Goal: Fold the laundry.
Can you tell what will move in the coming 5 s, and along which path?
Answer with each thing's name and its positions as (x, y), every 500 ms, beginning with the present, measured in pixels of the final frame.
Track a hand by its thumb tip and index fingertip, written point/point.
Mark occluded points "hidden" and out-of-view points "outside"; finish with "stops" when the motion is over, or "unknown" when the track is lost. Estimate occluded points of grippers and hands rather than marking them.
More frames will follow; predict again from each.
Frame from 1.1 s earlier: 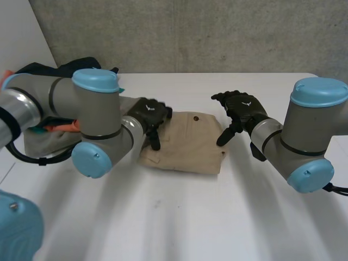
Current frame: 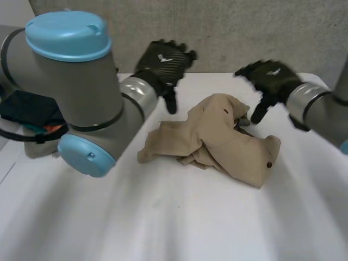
tan shorts: (216, 140) (215, 135) (209, 109) (177, 157) (176, 158) (171, 140) (155, 117) (152, 127) (171, 155) (170, 155) (169, 152)
left black-gloved robot hand: (172, 112)/(194, 58) (143, 138)/(159, 103) (131, 57)/(137, 44) (121, 112)/(128, 70) (110, 173)/(121, 136) (119, 160)/(129, 127) (87, 63)/(93, 46) (73, 30)/(72, 6) (99, 107)/(98, 60) (105, 205)/(118, 172) (106, 205)/(119, 179)
right black-gloved robot hand: (254, 121)/(235, 74) (226, 124)/(212, 86) (245, 78)/(238, 57) (209, 129)/(197, 79) (235, 203)/(211, 158) (237, 184)/(215, 147) (255, 78)/(247, 59) (251, 45)/(249, 12) (235, 106)/(228, 56) (240, 172)/(223, 143) (243, 184)/(224, 156)

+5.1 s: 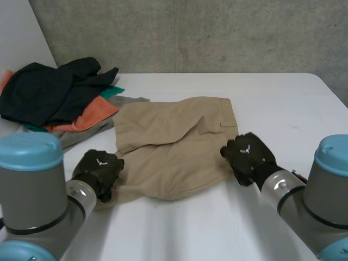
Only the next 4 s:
tan shorts: (169, 152) (168, 150) (174, 144) (182, 142) (185, 144) (188, 146) (191, 128) (158, 14) (184, 134)
left black-gloved robot hand: (106, 200)/(118, 175) (95, 174)/(108, 156) (101, 136)/(112, 121) (107, 108)/(119, 90) (105, 151)/(121, 131) (103, 194)/(122, 172) (119, 86)/(128, 69) (83, 9)/(88, 0) (104, 173)/(117, 154)
right black-gloved robot hand: (243, 183)/(224, 155) (254, 207)/(227, 162) (250, 173)/(229, 138) (262, 129)/(243, 108) (263, 161)/(241, 140) (265, 194)/(240, 173) (268, 112)/(251, 90) (250, 49)/(239, 19) (250, 188)/(229, 163)

